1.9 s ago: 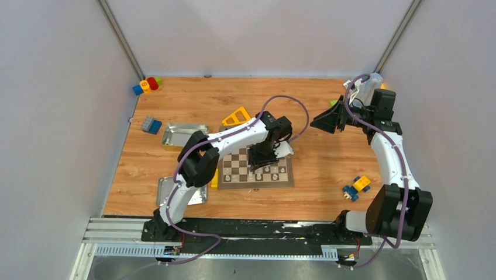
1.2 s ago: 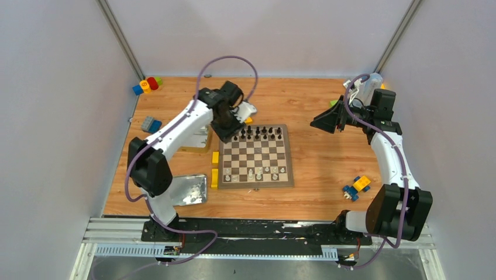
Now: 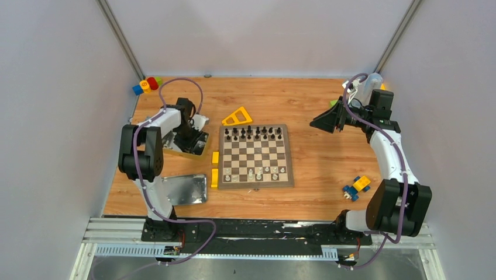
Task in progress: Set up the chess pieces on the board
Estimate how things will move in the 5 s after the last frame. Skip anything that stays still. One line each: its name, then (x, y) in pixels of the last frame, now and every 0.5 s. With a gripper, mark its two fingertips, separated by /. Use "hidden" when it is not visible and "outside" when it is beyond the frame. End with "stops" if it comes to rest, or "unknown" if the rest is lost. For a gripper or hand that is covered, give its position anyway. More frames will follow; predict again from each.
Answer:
robot's left gripper: (185, 151)/(190, 154) (178, 154)/(185, 157) (190, 147)/(197, 151) (197, 148)/(200, 150) (195, 148)/(195, 148) (228, 136)/(228, 136) (259, 134)/(259, 134) stops
robot's right gripper: (311, 123)/(313, 119) (310, 124)/(312, 121) (309, 126)/(311, 124) (309, 126)/(311, 124) (309, 125)/(312, 124) (297, 122)/(299, 120) (272, 128)/(272, 127) (265, 131)/(265, 130) (261, 133)/(261, 133) stops

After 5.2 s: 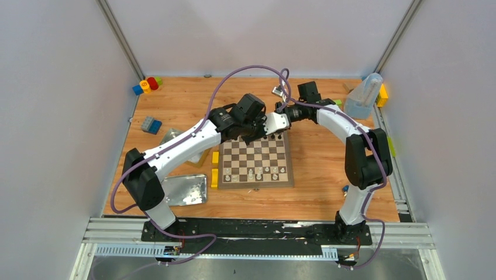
robot's left gripper: (258, 134)/(259, 137) (255, 137)/(256, 142) (236, 132)/(238, 137) (231, 132)/(234, 138) (234, 138)/(237, 144) (240, 138)/(244, 146) (244, 149)/(248, 157) (247, 150)/(251, 157) (245, 151)/(250, 157) (242, 150)/(247, 157) (241, 151)/(245, 156)
robot's right gripper: (262, 133)/(262, 133) (264, 143)/(264, 143) (265, 150)/(265, 149) (262, 154)/(263, 153) (270, 145)/(272, 144) (277, 141)/(279, 139) (290, 135)/(293, 135) stops

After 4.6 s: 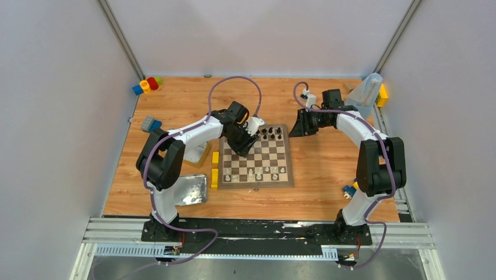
robot's left gripper: (242, 150)/(247, 157) (240, 151)/(244, 157) (240, 153)/(243, 157) (240, 155)/(242, 157) (247, 149)/(248, 151) (260, 149)/(260, 151) (260, 148)/(261, 150) (260, 146)/(261, 148) (259, 147)/(260, 150) (244, 137)/(250, 150) (195, 125)/(206, 134)
robot's right gripper: (290, 135)/(293, 135) (290, 135)/(292, 135) (290, 136)/(292, 135) (289, 136)/(292, 135) (282, 134)/(284, 133) (266, 138)/(267, 136) (261, 144)/(262, 143) (261, 146)/(261, 145) (261, 147)/(261, 147) (262, 146)/(263, 146) (248, 147)/(249, 146)

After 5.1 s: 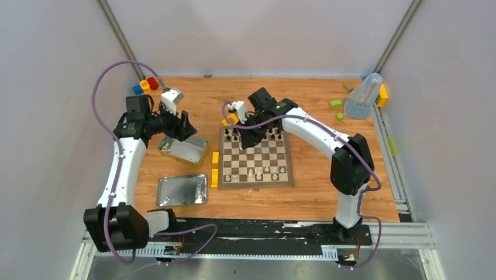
white chess pawn: (242, 149) hidden hidden hidden hidden hidden hidden hidden hidden (243, 170) (243, 170)
robot's left gripper: (184, 123)/(197, 131) (163, 124)/(177, 126) (164, 124)/(178, 126) (165, 124)/(178, 127) (165, 125)/(179, 127) (164, 126)/(178, 128) (163, 126)/(178, 128) (162, 126)/(178, 128) (159, 127)/(175, 131) (151, 146)/(168, 147) (158, 153)/(171, 151)
robot's right gripper: (244, 148)/(244, 146) (241, 164)/(241, 163) (245, 166)/(245, 165) (245, 169)/(245, 167) (245, 170)/(245, 168) (245, 170)/(245, 169) (245, 171)/(245, 169) (245, 174)/(246, 170) (245, 169)/(246, 164) (246, 149)/(248, 144) (248, 155)/(250, 151)

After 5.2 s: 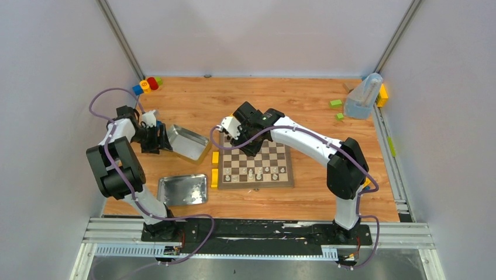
robot's left gripper: (160, 152)/(172, 150) (163, 149)/(175, 146) (169, 148)/(178, 146) (166, 140)/(171, 140) (177, 134)/(181, 135) (179, 128)/(183, 131) (175, 125)/(184, 133) (184, 117)/(193, 125) (196, 127)/(203, 132) (194, 130)/(201, 135) (193, 134)/(199, 138)
robot's right gripper: (248, 155)/(250, 151) (249, 157)/(251, 153) (250, 158)/(252, 154) (251, 157)/(253, 154) (257, 157)/(259, 153) stops

